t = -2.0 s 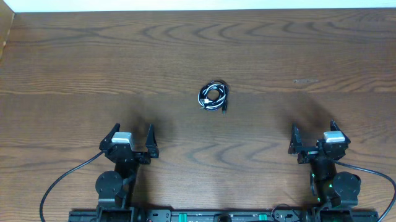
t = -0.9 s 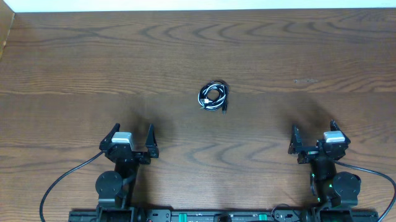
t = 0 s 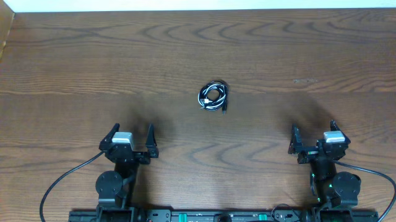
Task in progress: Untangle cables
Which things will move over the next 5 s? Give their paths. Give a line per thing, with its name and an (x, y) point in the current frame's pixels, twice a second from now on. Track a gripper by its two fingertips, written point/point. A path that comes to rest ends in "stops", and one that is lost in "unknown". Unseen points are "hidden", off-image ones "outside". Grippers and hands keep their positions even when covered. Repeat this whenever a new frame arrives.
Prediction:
robot's left gripper: (120, 125)/(152, 126) (108, 126)/(141, 125) (114, 113)/(150, 122) (123, 93)/(157, 101) (149, 104)/(175, 97) (160, 120)/(184, 107) stops
robot's right gripper: (295, 125)/(329, 122) (295, 125)/(329, 122) (295, 125)/(329, 122) (295, 125)/(329, 122) (295, 125)/(329, 122) (295, 125)/(329, 122) (295, 125)/(329, 122) (279, 136)/(302, 118) (294, 144)/(324, 119) (284, 119)/(315, 107) (268, 106)/(290, 102)

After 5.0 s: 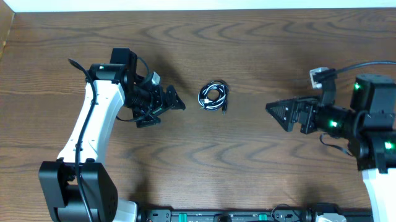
white cable: (213, 97) (213, 97) (213, 97) (213, 97) (212, 97) (211, 95) (217, 95) (223, 102) (211, 130) stops
black cable with silver plug: (214, 96) (214, 96) (214, 96) (214, 96) (214, 96) (212, 95) (216, 95) (221, 103) (210, 128) stops
black cable with black plug: (213, 96) (213, 96) (213, 96) (213, 96) (213, 95) (212, 95) (215, 95) (219, 105) (207, 129) stops
robot's left gripper: (161, 120)/(184, 107) (160, 118)/(184, 106) (152, 116)/(177, 105) (151, 118)/(177, 108) (151, 117)/(177, 107) (151, 118)/(177, 108) (175, 109)/(193, 94) (190, 108)/(201, 92) (197, 115)/(211, 104) (168, 123)/(191, 112) (188, 117)/(213, 114)
robot's right gripper: (268, 106)/(290, 102) (250, 105)/(271, 105) (237, 92)/(261, 94) (224, 88)/(234, 90) (221, 91)/(226, 91) (219, 93)/(219, 93) (216, 83)/(216, 83) (221, 88)/(221, 88) (221, 86)/(222, 86) (232, 88)/(257, 89) (235, 90)/(264, 92)

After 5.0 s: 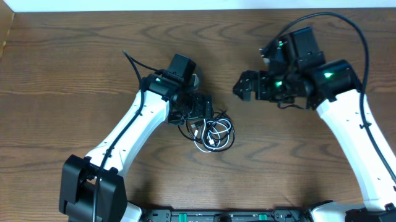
white cable: (213, 133) (215, 135) (217, 138) (225, 113) (221, 113) (225, 114) (217, 124) (216, 126) (221, 126) stops
black cable with silver plug: (211, 129) (213, 131) (211, 132) (224, 107) (225, 115) (229, 114) (222, 123) (220, 124) (225, 124) stops
black cable with black plug: (207, 130) (207, 132) (202, 136) (218, 113) (218, 118) (220, 118) (214, 125) (213, 126) (216, 128) stops
robot's left gripper: (188, 117)/(213, 114) (205, 124)/(224, 124) (214, 124)/(215, 124) (218, 94)/(219, 94) (227, 83)/(228, 83) (233, 82)/(234, 81) (214, 92)/(216, 92) (212, 93)/(217, 92) (189, 98)/(197, 95) (185, 102)/(197, 98) (184, 103)/(197, 98)
robot's right gripper: (235, 90)/(264, 92) (268, 89)/(298, 99) (268, 89)/(298, 100) (251, 90)/(281, 97) (226, 97)/(255, 99) (230, 114)/(236, 114) (230, 108)/(233, 108) (222, 106)/(232, 106) (231, 107)/(247, 110) (238, 116)/(261, 120) (253, 129)/(270, 132)

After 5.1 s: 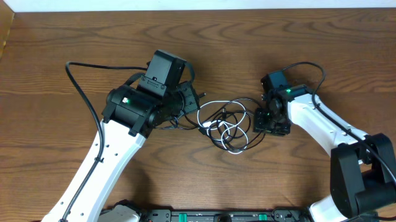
white cable: (223, 126) (221, 125) (218, 123) (217, 122) (217, 122) (217, 121) (217, 122) (216, 121) (217, 122) (220, 123) (222, 124)
black cable with silver plug: (227, 123) (225, 119) (222, 115) (222, 115) (223, 115) (223, 115) (223, 115) (223, 113) (225, 102) (221, 91) (207, 98)
black cable with black plug: (218, 128) (213, 127) (208, 125) (208, 125) (207, 125) (207, 125) (207, 125) (206, 124) stops
robot's left gripper: (184, 103)/(197, 98) (185, 104)/(198, 99) (185, 107)/(200, 102) (206, 106)/(220, 99) (221, 99)/(231, 92) (221, 99)/(231, 92) (222, 98)/(229, 92) (225, 93)/(226, 93) (229, 67)/(230, 66) (225, 52)/(225, 51) (160, 46)/(160, 45)
robot's right gripper: (254, 129)/(269, 132) (257, 130)/(257, 130) (241, 101)/(241, 101) (234, 103)/(234, 103) (228, 107)/(228, 107) (227, 107)/(227, 107) (225, 107)/(225, 107) (226, 111)/(227, 110) (232, 105)/(246, 106) (214, 112)/(224, 113) (236, 122)/(237, 122)

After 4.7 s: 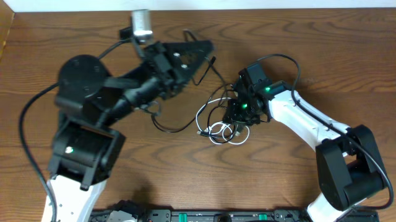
black cable with silver plug: (217, 89) (199, 105) (195, 110) (196, 114) (195, 117) (193, 117) (190, 120) (193, 113) (198, 84) (213, 76) (232, 79)
robot's left gripper: (207, 44)/(207, 44) (146, 67)/(146, 65) (148, 76)/(148, 75) (155, 83)/(155, 81) (156, 86)/(157, 85) (157, 89)/(157, 88) (154, 91)/(154, 90) (135, 111)/(139, 101) (153, 100)/(159, 92) (158, 102)/(163, 94) (157, 102)/(163, 94)
robot's right gripper: (224, 120)/(230, 121) (232, 118)/(234, 119) (215, 115)/(230, 109) (200, 119)/(215, 102) (181, 121)/(189, 107) (173, 122)/(179, 111) (175, 116)/(175, 116) (167, 97)/(167, 97) (189, 51)/(189, 51) (227, 14)/(227, 14) (229, 40)/(229, 40)

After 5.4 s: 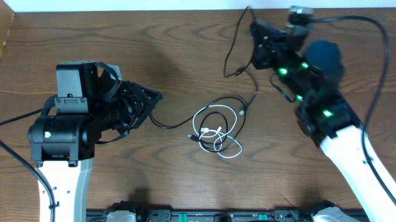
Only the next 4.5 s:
black cable with silver plug: (242, 67) (245, 86) (242, 93) (238, 99) (237, 102) (240, 101) (238, 104) (236, 103) stops
robot's left gripper: (154, 104)/(160, 95) (168, 90)/(173, 84) (189, 89)/(195, 87) (215, 87)/(223, 87) (227, 88)/(235, 89) (231, 87)/(238, 88) (231, 87)/(238, 88) (229, 85)/(237, 86) (229, 85)/(237, 86) (228, 86)/(233, 86)
robot's right gripper: (254, 23)/(254, 23) (244, 48)/(244, 48) (237, 52)/(237, 52) (229, 64)/(229, 64) (225, 67)/(225, 67) (231, 70)/(231, 70) (228, 65)/(228, 65) (226, 67)/(226, 67) (224, 65)/(224, 65) (222, 67)/(222, 67)

